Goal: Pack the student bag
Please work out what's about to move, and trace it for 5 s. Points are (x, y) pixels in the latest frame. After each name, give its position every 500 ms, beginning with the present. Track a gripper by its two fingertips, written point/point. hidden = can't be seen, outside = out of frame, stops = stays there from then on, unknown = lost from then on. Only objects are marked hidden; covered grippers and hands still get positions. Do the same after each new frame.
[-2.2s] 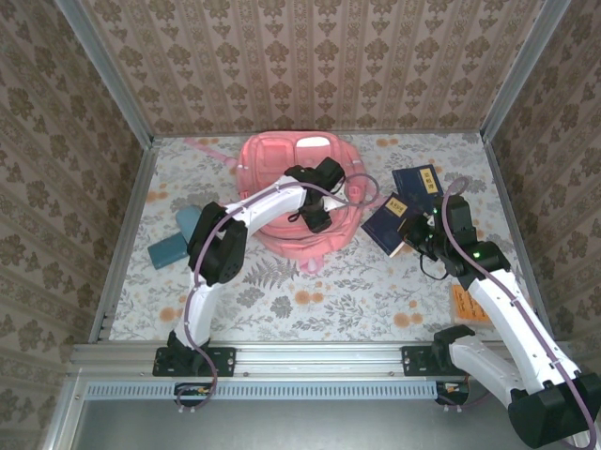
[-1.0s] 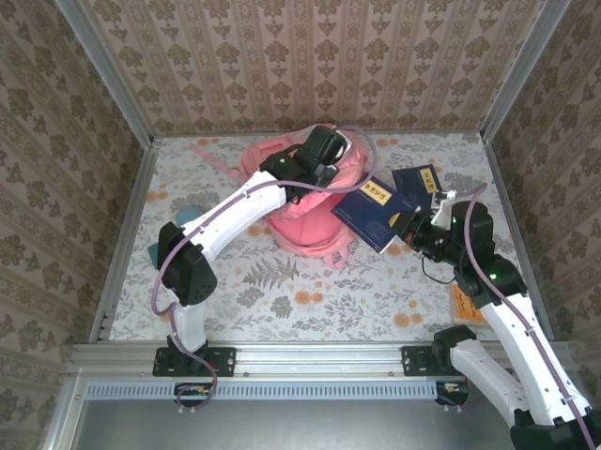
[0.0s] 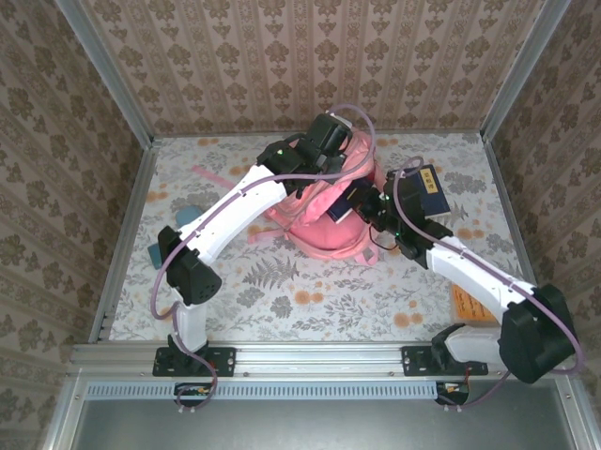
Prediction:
pink backpack: (321, 194) (323, 196) (323, 195) (320, 196) (316, 199) (310, 200) (289, 196) stops
navy book with yellow label: (421, 192) (421, 192) (421, 192) (421, 192) (421, 192) (421, 192) (421, 192) (421, 192) (415, 207) (408, 226) (401, 247)
robot's left gripper: (325, 155)/(326, 155) (330, 156)/(330, 156) (330, 156)/(330, 156) (324, 159)/(324, 159) (326, 160)/(326, 160) (324, 168)/(324, 168) (307, 186)/(311, 189) (274, 181)/(307, 188) (256, 196)/(290, 198) (263, 198)/(296, 198) (281, 211)/(312, 208)
robot's right gripper: (351, 196)/(352, 197) (334, 188)/(335, 189) (327, 181)/(332, 189) (332, 190)/(337, 201) (341, 208)/(341, 208) (342, 207)/(342, 208) (376, 215)/(396, 228) (384, 189)/(411, 203) (389, 190)/(412, 205) (382, 218)/(402, 234) (374, 257)/(394, 274)

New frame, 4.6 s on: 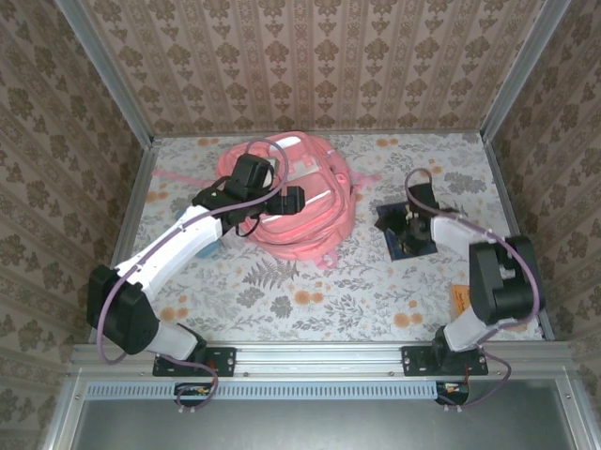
navy book with yellow label: (407, 230) (400, 251) (397, 261) (394, 261) (387, 261) (381, 260) (378, 259) (377, 254) (362, 237) (347, 220) (332, 204)
robot's left gripper: (266, 199)/(298, 198) (288, 214)/(318, 211) (330, 233)/(351, 228) (353, 250)/(371, 245) (353, 257)/(368, 254) (355, 260)/(364, 258) (355, 260)/(361, 259) (354, 254)/(370, 252) (325, 211)/(352, 206) (316, 213)/(334, 205) (323, 196)/(325, 194)
robot's right gripper: (380, 228)/(399, 244) (378, 250)/(400, 267) (405, 243)/(429, 254) (403, 255)/(424, 264) (389, 267)/(405, 273) (391, 269)/(402, 273) (394, 265)/(397, 266) (400, 255)/(400, 255) (395, 237)/(395, 237) (365, 220)/(365, 220) (358, 213)/(358, 213)

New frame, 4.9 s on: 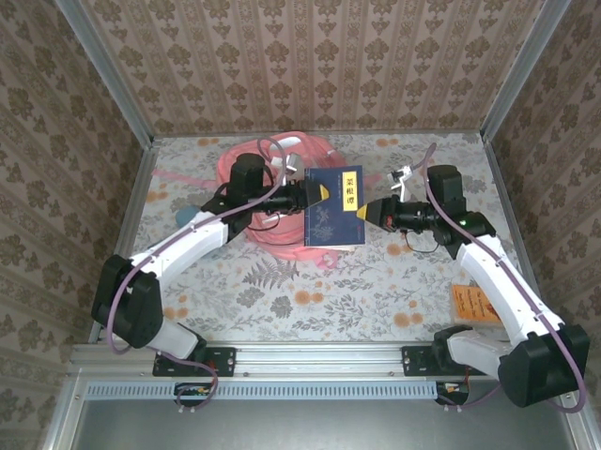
navy book with yellow label: (334, 207) (324, 193) (313, 179) (314, 181) (318, 185) (343, 194) (385, 207) (391, 219) stops
robot's left gripper: (322, 199)/(328, 195) (312, 188)/(313, 187) (299, 173)/(300, 172) (303, 178)/(303, 176) (301, 180)/(302, 178) (285, 201)/(294, 180) (275, 202)/(304, 197) (291, 205)/(317, 220) (298, 213)/(315, 226) (301, 214)/(311, 223) (306, 203)/(307, 204)
robot's right gripper: (359, 214)/(359, 214) (359, 204)/(374, 217) (347, 204)/(353, 228) (334, 194)/(335, 217) (334, 193)/(333, 201) (352, 202)/(352, 204) (397, 215)/(399, 216) (401, 224)/(403, 225) stops

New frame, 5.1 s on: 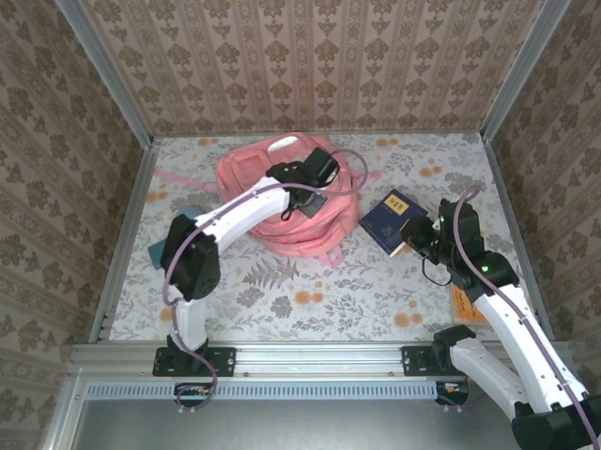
pink backpack: (288, 194) (297, 202) (302, 206) (305, 208) (306, 208) (306, 208) (305, 208) (296, 205) (289, 202) stops
navy book with yellow label: (393, 223) (379, 222) (358, 223) (333, 210) hidden hidden hidden hidden hidden hidden hidden
robot's left gripper: (305, 198)/(306, 199) (307, 176)/(307, 176) (314, 177)/(315, 177) (317, 176)/(317, 176) (318, 179)/(318, 179) (314, 176)/(314, 176) (311, 175)/(311, 175) (303, 176)/(303, 176) (280, 182)/(308, 191) (254, 178)/(288, 183) (257, 180)/(291, 185)
robot's right gripper: (405, 227)/(407, 229) (397, 226)/(398, 227) (374, 232)/(375, 234) (346, 219)/(347, 221) (331, 209)/(332, 210) (315, 195)/(323, 209) (324, 201)/(328, 212) (346, 223)/(351, 231) (402, 228)/(428, 248) (455, 254)/(478, 282) (455, 266)/(472, 294)

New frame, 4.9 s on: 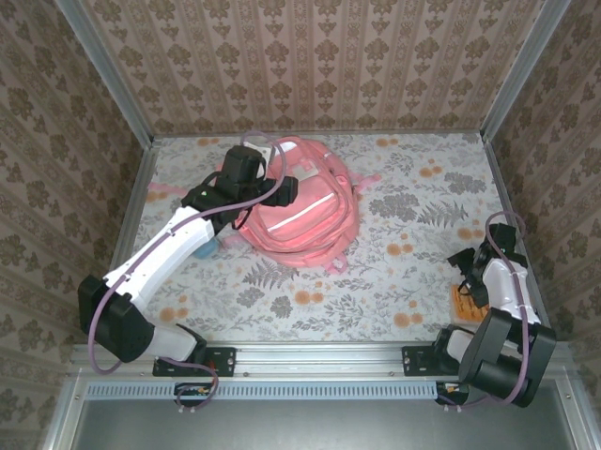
orange paperback book: (487, 307) (443, 292) (399, 277) (390, 274) (390, 274) (389, 273) (387, 271) (389, 273) (388, 264) (384, 253) (371, 236)
robot's left gripper: (256, 179)/(290, 184) (266, 186)/(299, 190) (285, 195)/(315, 196) (325, 213)/(346, 214) (361, 238)/(377, 240) (369, 259)/(379, 260) (369, 260)/(376, 260) (371, 262)/(378, 262) (369, 260)/(376, 261) (353, 227)/(375, 224) (336, 210)/(357, 206)
robot's right gripper: (456, 267)/(474, 295) (429, 251)/(448, 276) (356, 253)/(379, 269) (394, 246)/(416, 262) (398, 271)/(417, 289) (396, 274)/(407, 284) (400, 275)/(403, 278) (392, 269)/(407, 282) (399, 272)/(400, 273) (400, 250)/(400, 250) (379, 221)/(379, 221)

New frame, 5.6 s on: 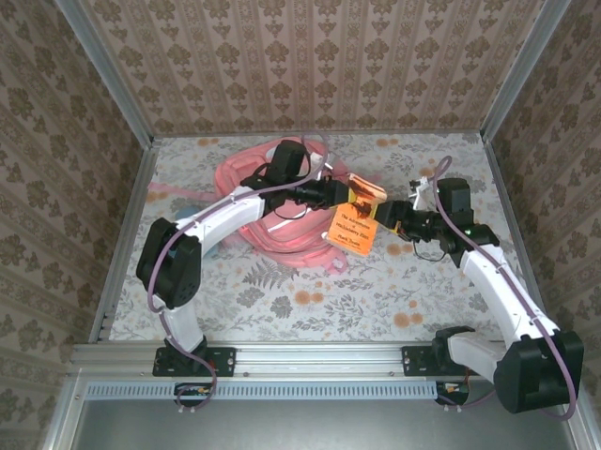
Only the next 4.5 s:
orange paperback book: (356, 215) (340, 192) (328, 174) (330, 175) (332, 180) (375, 192) (392, 211) (393, 218) (393, 221) (393, 223)
robot's left gripper: (350, 201)/(353, 199) (313, 173)/(316, 170) (314, 167)/(315, 163) (315, 171)/(317, 167) (313, 179)/(317, 167) (285, 196)/(308, 183) (301, 212)/(323, 220) (305, 215)/(321, 228) (304, 215)/(316, 225) (306, 206)/(307, 207)
robot's right gripper: (370, 214)/(379, 221) (362, 213)/(369, 237) (344, 193)/(342, 221) (347, 185)/(344, 202) (348, 191)/(347, 196) (387, 200)/(389, 205) (407, 220)/(410, 225) (404, 223)/(407, 228) (404, 226)/(407, 230) (406, 230)/(409, 235)

